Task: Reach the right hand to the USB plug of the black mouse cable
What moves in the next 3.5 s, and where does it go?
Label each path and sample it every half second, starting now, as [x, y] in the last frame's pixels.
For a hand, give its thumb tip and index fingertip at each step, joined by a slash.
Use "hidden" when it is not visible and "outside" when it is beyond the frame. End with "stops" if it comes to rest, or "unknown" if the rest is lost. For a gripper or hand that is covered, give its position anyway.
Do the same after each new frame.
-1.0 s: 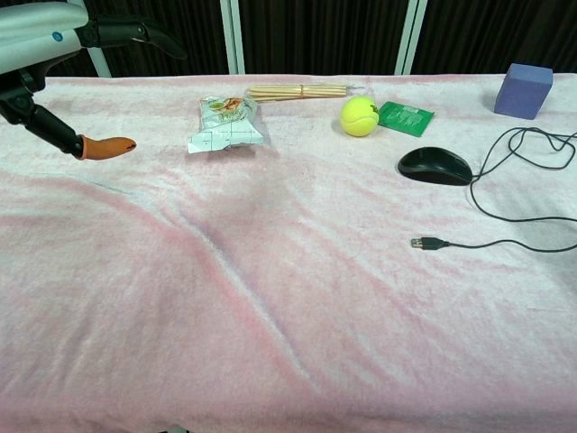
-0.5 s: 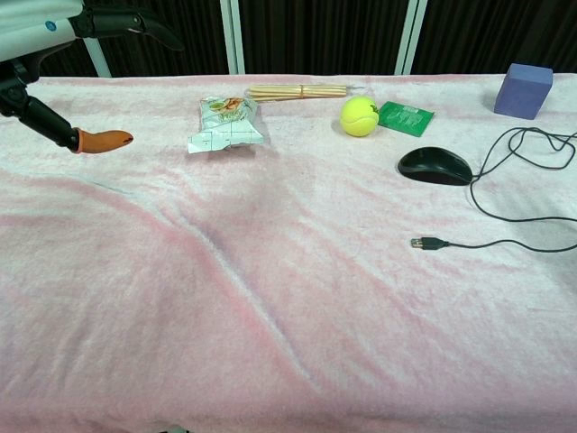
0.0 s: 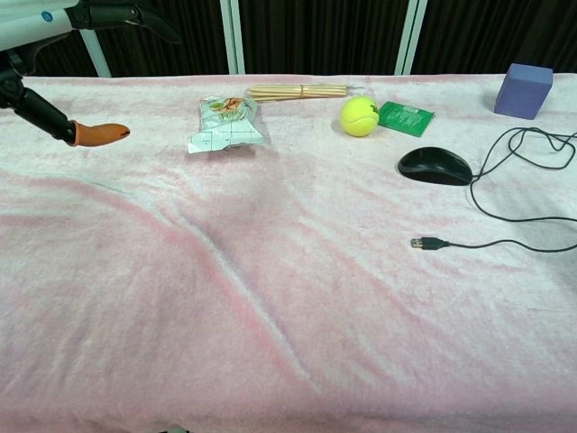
black USB plug of the mouse cable: [430, 244] [430, 244] [430, 244] [430, 244] [430, 244] [430, 243] [429, 240] [428, 227]
left robot hand: [128, 132]/[179, 41] [16, 89]/[56, 0] outside outside outside outside outside outside
right robot hand: outside outside [552, 244]/[516, 165] [488, 246]/[472, 214] [459, 248]/[452, 226] [444, 251]/[440, 232] [435, 247]/[435, 232] [434, 235]/[435, 222]

